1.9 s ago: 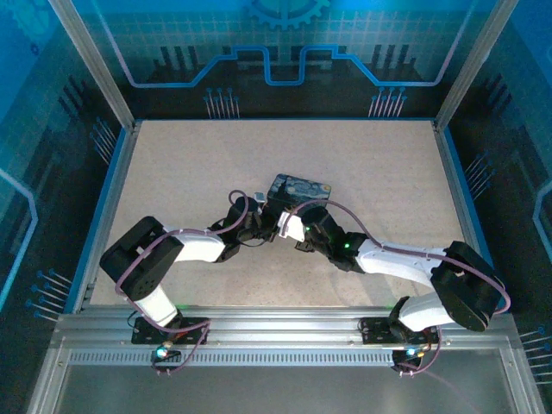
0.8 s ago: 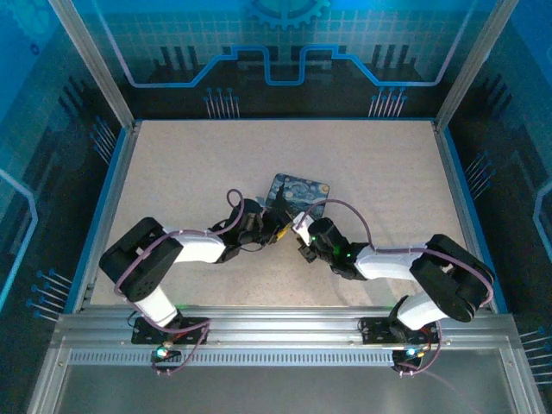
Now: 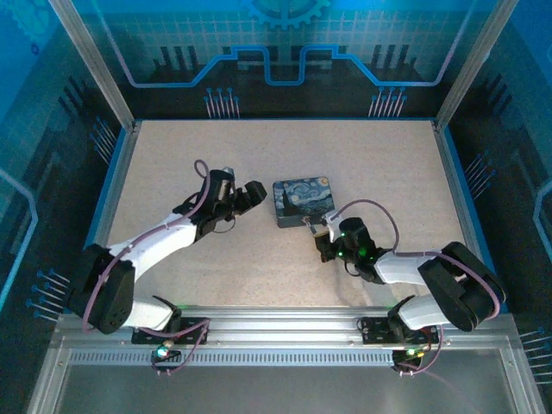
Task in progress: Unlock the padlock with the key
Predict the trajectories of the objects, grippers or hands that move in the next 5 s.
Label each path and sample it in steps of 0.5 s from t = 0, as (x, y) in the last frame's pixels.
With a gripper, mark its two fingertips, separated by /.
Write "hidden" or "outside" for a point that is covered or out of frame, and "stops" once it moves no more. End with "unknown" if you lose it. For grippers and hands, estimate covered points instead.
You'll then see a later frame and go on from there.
robot's left gripper: (243, 205)/(262, 192) (257, 200)/(279, 191) (261, 203)/(283, 194) (261, 203)/(283, 195) (258, 204)/(281, 196) (257, 205)/(279, 197) (253, 203)/(277, 195) (265, 203)/(290, 197) (265, 208)/(290, 202) stops
robot's right gripper: (316, 237)/(316, 237) (324, 235)/(324, 235) (327, 238)/(327, 238) (325, 237)/(329, 237) (325, 228)/(337, 228) (316, 212)/(327, 212) (319, 219)/(329, 219) (315, 217)/(323, 218) (312, 219)/(319, 220) stops

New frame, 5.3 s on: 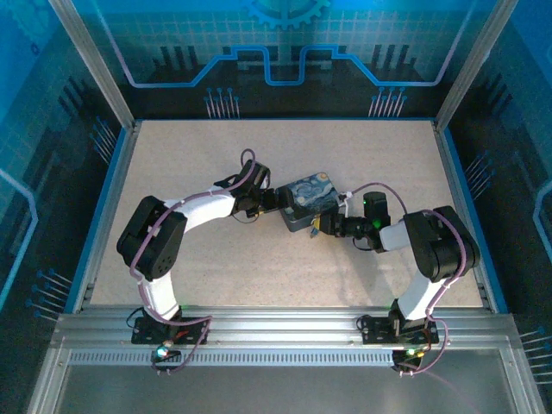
small blue padlock: (315, 228) (315, 229) (319, 227) (322, 225) (324, 221) (329, 217) (334, 221) (330, 247) (325, 271) (322, 269) (321, 268)
small silver key: (312, 236) (313, 237) (316, 235) (318, 233) (321, 229) (326, 224) (330, 229) (329, 257) (325, 281) (322, 279) (320, 278)
robot's left gripper: (264, 209)/(289, 202) (264, 209)/(289, 202) (264, 210)/(289, 203) (266, 212)/(290, 204) (266, 213)/(290, 205) (266, 213)/(289, 205) (260, 211)/(283, 202) (243, 196)/(268, 188) (224, 196)/(251, 189) (220, 196)/(246, 188) (217, 196)/(244, 188)
robot's right gripper: (315, 223)/(318, 223) (317, 223)/(317, 223) (321, 222)/(321, 222) (326, 219)/(326, 219) (328, 216)/(328, 216) (332, 212)/(332, 212) (339, 214)/(339, 214) (334, 240)/(334, 240) (327, 264)/(327, 264) (322, 262)/(322, 262) (318, 260)/(324, 260)

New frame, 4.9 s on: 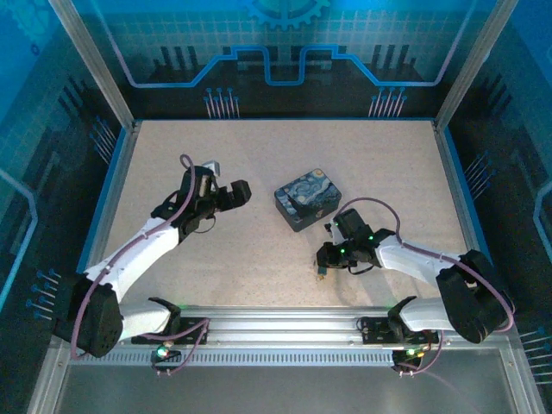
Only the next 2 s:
robot's left gripper: (219, 197)/(245, 189) (208, 190)/(236, 183) (176, 181)/(208, 172) (169, 195)/(202, 192) (176, 196)/(207, 195)
robot's right gripper: (319, 261)/(322, 261) (324, 233)/(336, 232) (355, 196)/(385, 197) (367, 205)/(398, 205) (359, 194)/(389, 192)

